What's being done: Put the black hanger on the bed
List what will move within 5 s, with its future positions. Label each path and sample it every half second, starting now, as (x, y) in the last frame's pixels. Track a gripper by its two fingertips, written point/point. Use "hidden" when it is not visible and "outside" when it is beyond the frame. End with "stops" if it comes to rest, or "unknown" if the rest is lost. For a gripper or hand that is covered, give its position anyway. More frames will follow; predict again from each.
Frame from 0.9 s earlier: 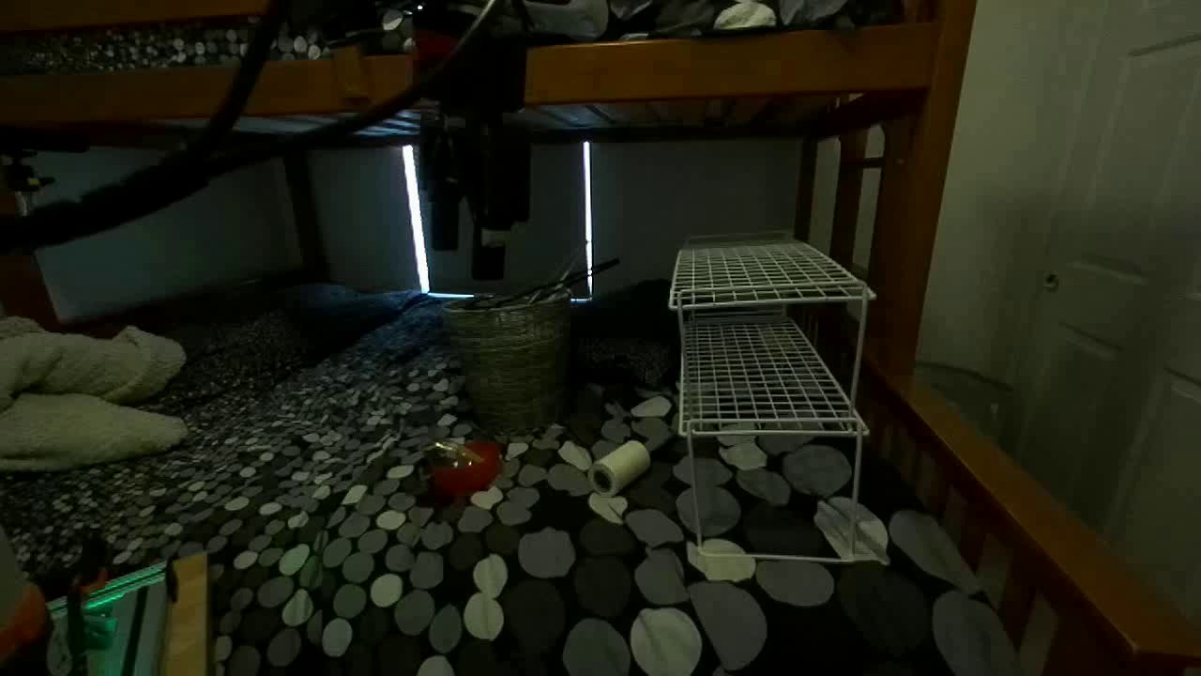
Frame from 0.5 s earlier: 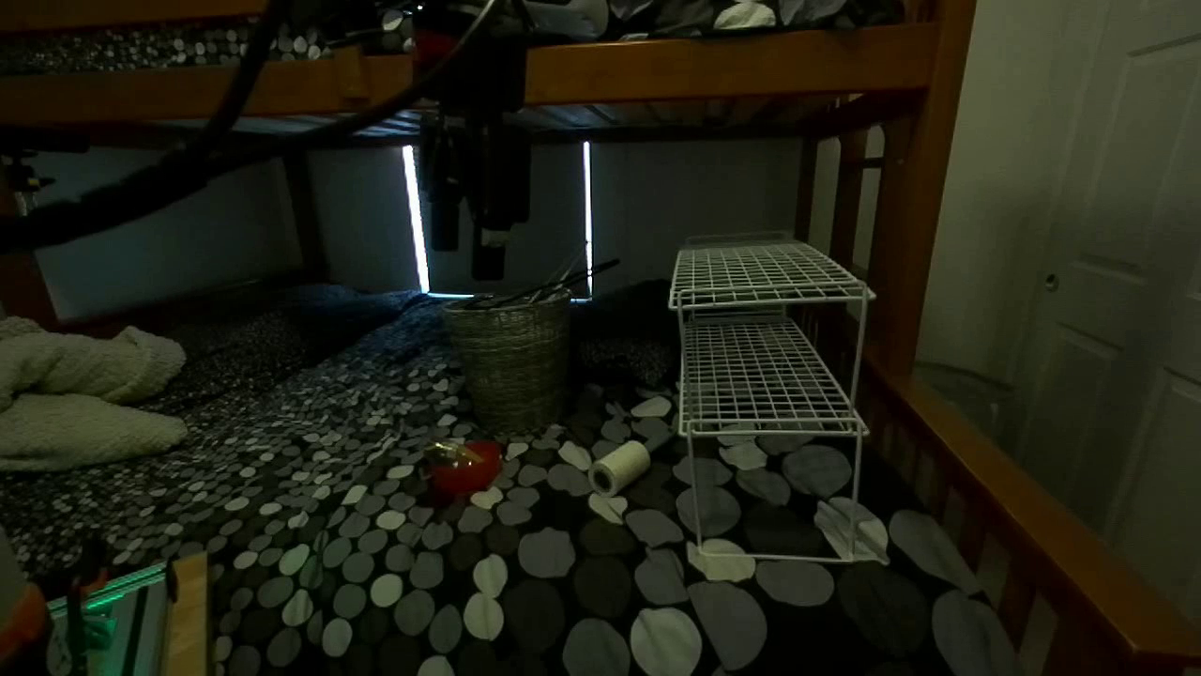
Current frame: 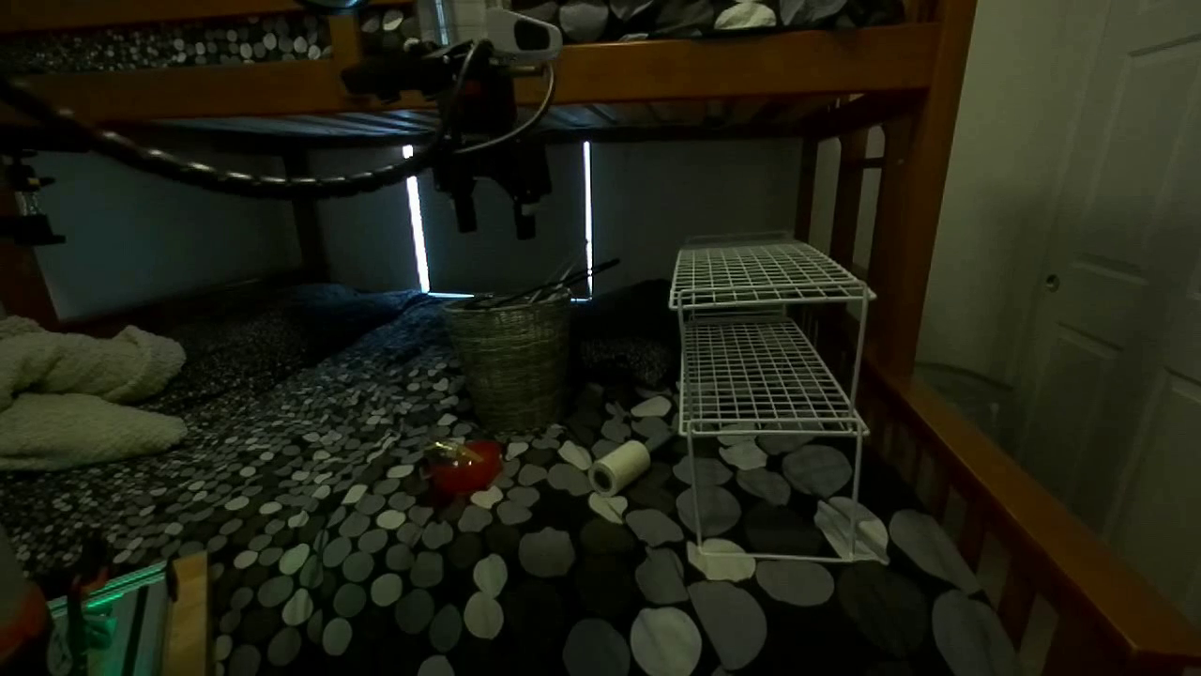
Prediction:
black hanger: (537, 293) (537, 293) (537, 293) (537, 293) (537, 293) (537, 293) (537, 293) (541, 291) (531, 257) (461, 233) (413, 242)
gripper: (527, 239)/(473, 233) (526, 233)/(475, 229) (547, 291)/(510, 261) (539, 315)/(514, 275) (551, 288)/(530, 246) (592, 289)/(573, 252) (593, 288)/(583, 270) (596, 274)/(596, 273) (592, 239)/(592, 238) (539, 211)/(539, 210) (496, 222)/(496, 222)

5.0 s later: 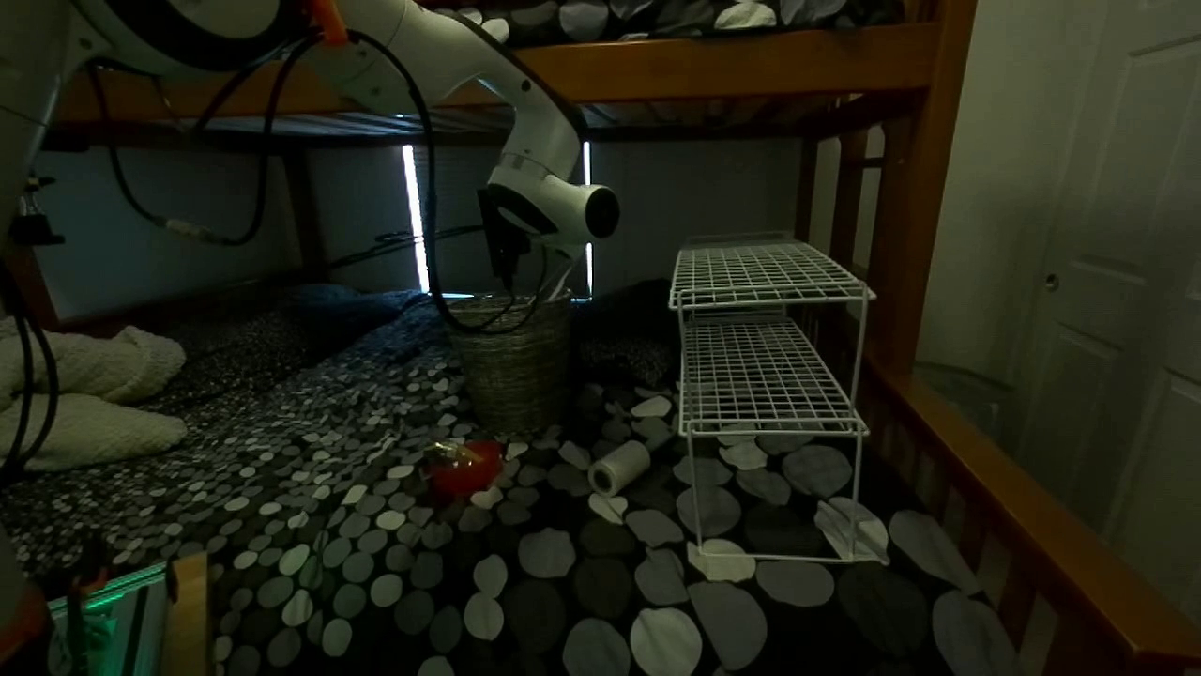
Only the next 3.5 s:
black hanger: (413, 242) (372, 260) (349, 285) (389, 342) (400, 371) (392, 403) (356, 468) (355, 471)
gripper: (496, 222)/(496, 222) (450, 232)/(450, 231) (416, 252)/(416, 251) (404, 264)/(396, 247) (458, 269)/(440, 234) (513, 269)/(500, 232) (513, 270)/(506, 231) (512, 298)/(505, 260)

